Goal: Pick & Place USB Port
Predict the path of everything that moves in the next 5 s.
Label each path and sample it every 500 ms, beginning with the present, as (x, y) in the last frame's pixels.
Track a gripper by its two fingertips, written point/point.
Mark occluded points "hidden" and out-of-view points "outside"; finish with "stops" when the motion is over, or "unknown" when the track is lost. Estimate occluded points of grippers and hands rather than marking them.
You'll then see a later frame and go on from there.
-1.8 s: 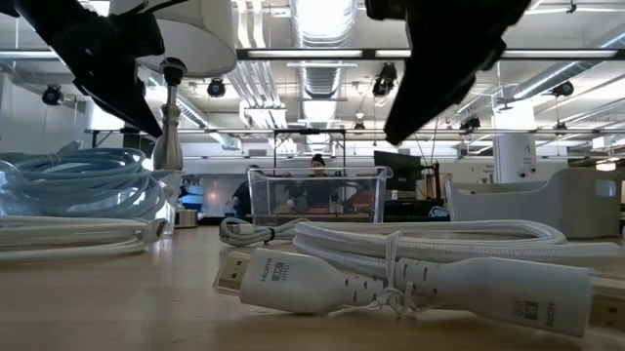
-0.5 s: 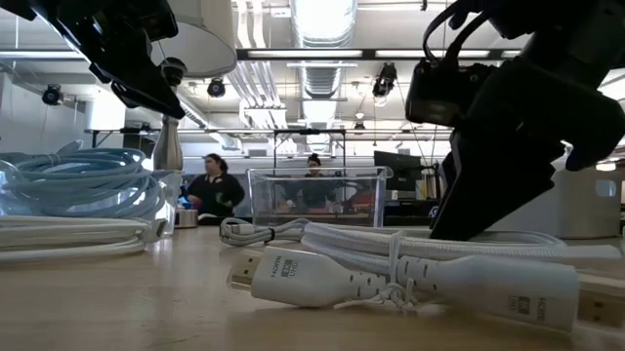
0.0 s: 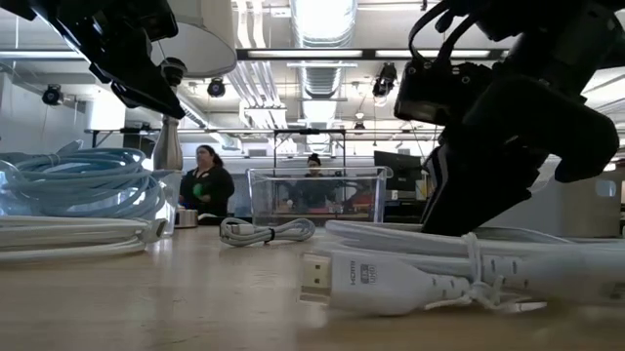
white braided HDMI cable: (474, 266) (398, 197) (335, 139) (331, 128) (330, 126) (322, 159) (327, 191) (327, 198) (323, 198) (322, 203) (322, 204)
robot's left gripper: (182, 112)/(178, 102) (182, 112)/(178, 102) (182, 112)/(178, 103) (182, 112)/(178, 103) (182, 112)/(178, 103) (182, 112)/(178, 103) (182, 112)/(178, 103) (182, 112)/(178, 103) (182, 112)/(178, 103) (171, 112)/(161, 100) (149, 151)/(124, 147)
robot's right gripper: (419, 256)/(418, 255) (362, 170)/(363, 169) (326, 104)/(327, 102) (332, 99)/(332, 97) (331, 84)/(332, 82) (321, 131)/(322, 130) (329, 162)/(329, 161) (334, 176)/(336, 172) (328, 172)/(334, 165) (317, 155)/(323, 147) (301, 127)/(306, 121)

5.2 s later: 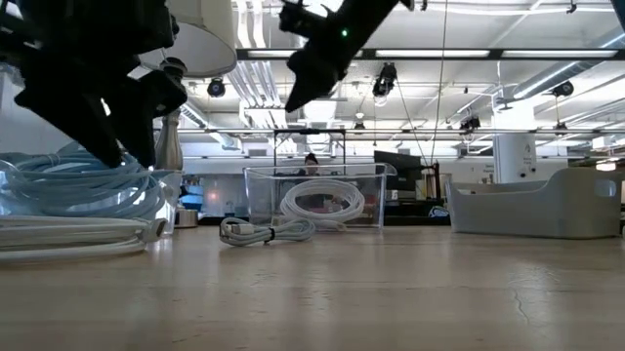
coiled white cable: (76, 238) (76, 238) (76, 235) (96, 218) (138, 191) (193, 163) (232, 144) (245, 139) (261, 139) (288, 156) (308, 134)
robot's left gripper: (151, 163)/(124, 162) (140, 202)/(114, 210) (139, 235)/(115, 246) (148, 220)/(145, 221) (204, 172)/(201, 174) (240, 121)/(239, 124) (248, 103)/(248, 107) (255, 87)/(256, 91) (256, 87)/(257, 92) (256, 92)/(258, 102) (254, 110)/(252, 116)
robot's right gripper: (289, 110)/(295, 104) (296, 105)/(302, 101) (301, 104)/(306, 101) (302, 105)/(309, 103) (297, 104)/(304, 110) (274, 90)/(284, 99) (265, 83)/(277, 92) (270, 91)/(280, 96) (280, 99)/(283, 101) (305, 120)/(308, 121) (317, 103)/(320, 103)

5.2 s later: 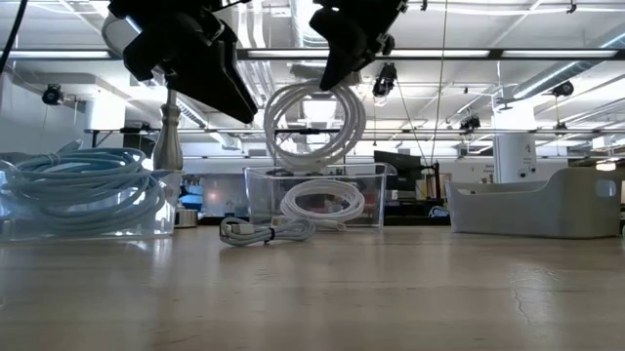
coiled white cable: (314, 121) (326, 129) (332, 177) (335, 188) (334, 196) stops
robot's right gripper: (325, 89)/(327, 89) (337, 101)/(339, 100) (339, 146)/(341, 146) (348, 167)/(352, 166) (348, 166)/(355, 164) (333, 131)/(341, 130) (364, 111)/(367, 113) (473, 124)/(462, 129) outside/(613, 176) outside/(620, 233) outside

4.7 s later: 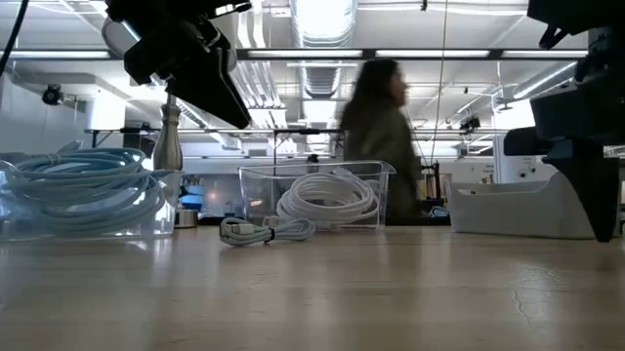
small bundled USB cable: hidden (607, 244) (576, 161) (515, 99) (506, 123) hidden hidden hidden hidden hidden hidden
robot's left gripper: (247, 117)/(246, 121) (247, 117)/(246, 121) (247, 118)/(246, 122) (247, 118)/(246, 123) (247, 118)/(246, 122) (247, 118)/(246, 123) (247, 118)/(246, 123) (247, 118)/(246, 123) (247, 118)/(246, 123) (245, 86)/(245, 88) (235, 73)/(235, 73)
robot's right gripper: outside/(612, 243) outside (592, 170)/(589, 170) (514, 110)/(513, 110) (504, 127)/(504, 127) (523, 190)/(523, 189) (548, 214)/(550, 213) (535, 210)/(540, 206) (472, 160)/(479, 160) (403, 97)/(406, 107) (356, 140)/(355, 144)

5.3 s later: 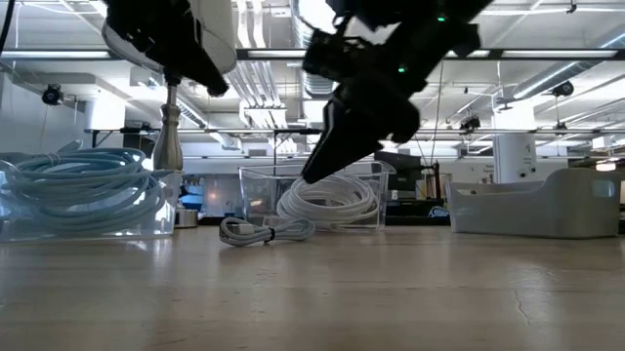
USB cable with black tie: (267, 231) (267, 231) (282, 229) (309, 225) (353, 173) (414, 174) (474, 176) (511, 176) hidden hidden hidden
robot's left gripper: (225, 87)/(225, 87) (219, 98)/(218, 99) (216, 98)/(215, 99) (215, 99)/(215, 99) (214, 100)/(213, 100) (214, 100)/(214, 100) (216, 98)/(216, 98) (217, 98)/(217, 98) (217, 98)/(217, 97) (217, 98)/(217, 97) (191, 111)/(189, 107)
robot's right gripper: (307, 176)/(306, 172) (278, 235)/(275, 225) (280, 244)/(276, 236) (312, 232)/(311, 231) (354, 182)/(353, 182) (420, 145)/(419, 145) (482, 163)/(483, 162) (511, 194)/(512, 194) (519, 209)/(523, 206) (498, 196)/(506, 192) (427, 141)/(437, 143)

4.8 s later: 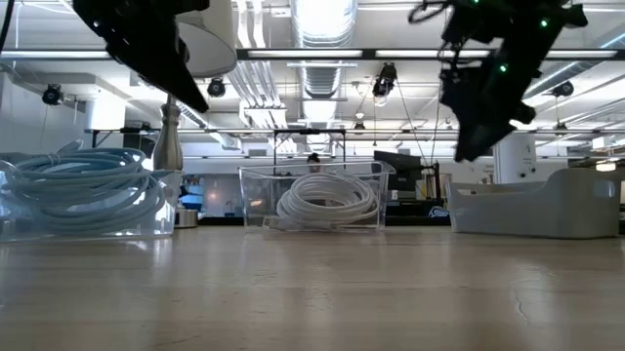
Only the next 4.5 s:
small bundled white cable: hidden hidden hidden hidden hidden (106, 75) (213, 48) (356, 15) (384, 21) (379, 18)
robot's left gripper: (206, 106)/(205, 103) (138, 121)/(132, 112) outside outside outside (125, 78)/(125, 78) (239, 45)/(239, 44) outside outside outside
robot's right gripper: (460, 164)/(470, 163) (399, 113)/(407, 118) (397, 104)/(404, 111) (400, 114)/(406, 119) (388, 100)/(395, 107) (384, 83)/(389, 94) (390, 27)/(389, 48) (405, 15)/(400, 39) (391, 13)/(388, 34) (387, 3)/(383, 25)

